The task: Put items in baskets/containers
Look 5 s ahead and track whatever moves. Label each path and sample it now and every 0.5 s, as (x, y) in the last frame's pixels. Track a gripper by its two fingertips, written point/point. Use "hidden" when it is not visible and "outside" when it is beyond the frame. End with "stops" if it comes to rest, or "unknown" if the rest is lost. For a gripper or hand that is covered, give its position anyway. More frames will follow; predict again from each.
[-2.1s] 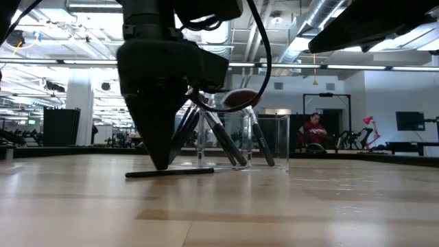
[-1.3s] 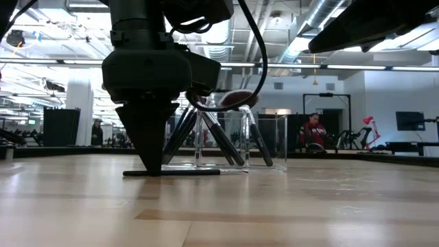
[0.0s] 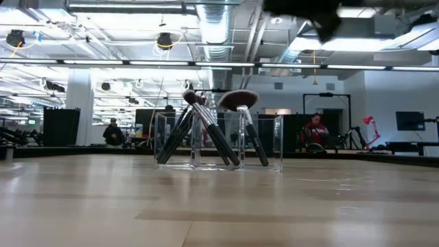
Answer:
thin black makeup brush: hidden hidden hidden hidden hidden (164, 3) (164, 7) (157, 12) (151, 17) (159, 46) (166, 74)
robot's left gripper: outside outside outside outside outside outside outside outside outside (180, 34)/(180, 33) (189, 66)/(189, 65)
robot's right gripper: (266, 7)/(266, 16) outside outside outside outside outside outside outside outside outside outside

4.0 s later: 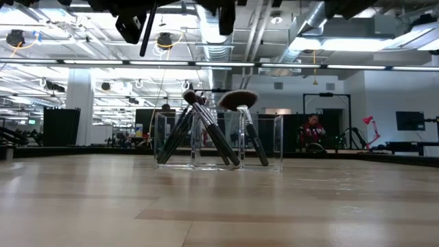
thin black makeup brush: (151, 17) (159, 46) (166, 74) (167, 97) (168, 110) (171, 118) (174, 123) stops
robot's left gripper: outside (180, 34)/(180, 33) (189, 66)/(189, 65) (183, 80)/(183, 79) (182, 84)/(183, 82) (182, 88)/(182, 85) (182, 91)/(183, 88) (171, 34)/(171, 30) outside outside outside
robot's right gripper: outside outside outside outside outside outside outside outside/(205, 0) outside outside/(204, 1) (201, 14)/(201, 15)

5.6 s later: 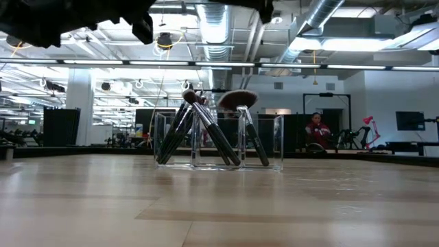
robot's left gripper: outside outside outside (181, 4)/(180, 1) (162, 5)/(160, 1) (144, 19)/(142, 16) (122, 21)/(119, 18) (122, 25)/(119, 22) (120, 21)/(116, 18) (113, 18)/(110, 15) (106, 17)/(103, 14)
robot's right gripper: (206, 1)/(206, 1) (217, 15)/(217, 16) (225, 49)/(225, 49) (233, 52)/(233, 52) (266, 50)/(266, 50) (286, 60)/(286, 60) (304, 62)/(304, 62) (316, 65)/(316, 65) (327, 66)/(327, 66) (329, 69)/(329, 69) (329, 71)/(329, 71)

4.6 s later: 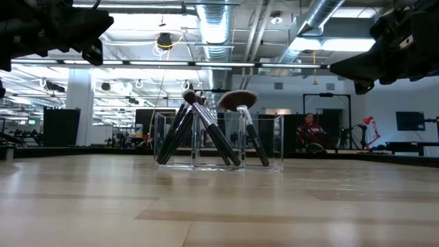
robot's left gripper: (112, 18)/(108, 15) (105, 16)/(101, 12) (101, 20)/(98, 16) (104, 29)/(100, 26) (103, 26)/(99, 23) (103, 28)/(100, 25) (104, 35)/(101, 32) (104, 34)/(101, 31) (104, 32)/(101, 29) (101, 29)/(101, 29) (101, 29)/(101, 29)
robot's right gripper: (329, 70)/(329, 70) (329, 72)/(329, 72) (329, 70)/(329, 70) (331, 73)/(331, 73) (338, 66)/(338, 66) (354, 57)/(354, 57) (349, 58)/(349, 58) stops

